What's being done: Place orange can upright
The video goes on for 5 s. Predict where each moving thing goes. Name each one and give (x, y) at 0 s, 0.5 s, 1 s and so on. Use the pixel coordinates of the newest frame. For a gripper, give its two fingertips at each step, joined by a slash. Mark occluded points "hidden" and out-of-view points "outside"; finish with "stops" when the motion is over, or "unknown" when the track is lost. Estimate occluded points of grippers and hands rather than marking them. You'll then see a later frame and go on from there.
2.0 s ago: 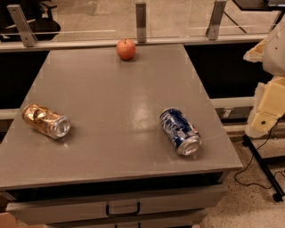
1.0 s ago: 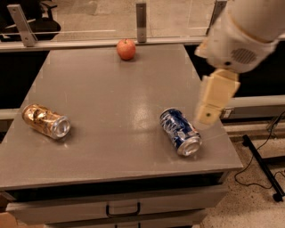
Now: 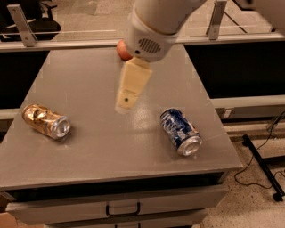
orange soda can: (46, 121) (46, 121) (46, 121) (46, 121) (46, 121) (47, 120) (50, 116) (56, 107) (63, 88) (71, 67) (81, 50)
robot gripper: (122, 111)/(129, 45) (84, 102)/(99, 42) (53, 98)/(74, 41) (35, 106)/(61, 48) (27, 116)/(60, 64) (25, 125)/(63, 80) (30, 130)/(64, 93) (44, 123)/(61, 96) (52, 102)/(67, 78) (61, 80)/(75, 58) (70, 65)/(83, 43)

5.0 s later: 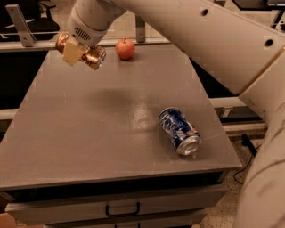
orange soda can: (81, 50) (84, 48) (103, 41) (127, 41) (144, 43) (152, 48) (154, 57) (157, 61) (160, 64) (162, 66) (164, 68)
robot gripper: (70, 65)/(83, 43) (74, 63)/(86, 41) (92, 55)/(105, 33) (112, 50)/(127, 26) (128, 49)/(144, 26) (138, 53)/(154, 32) (141, 61)/(156, 41) (144, 64)/(159, 45) (147, 66)/(163, 48) (148, 69)/(165, 51) (151, 79)/(172, 48)

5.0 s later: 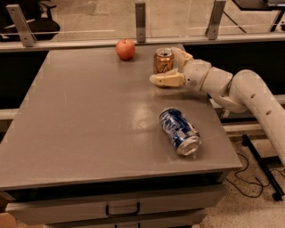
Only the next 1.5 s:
robot gripper: (151, 79)/(172, 48) (156, 79)/(188, 44) (168, 69)/(210, 26) (178, 59)/(228, 10)

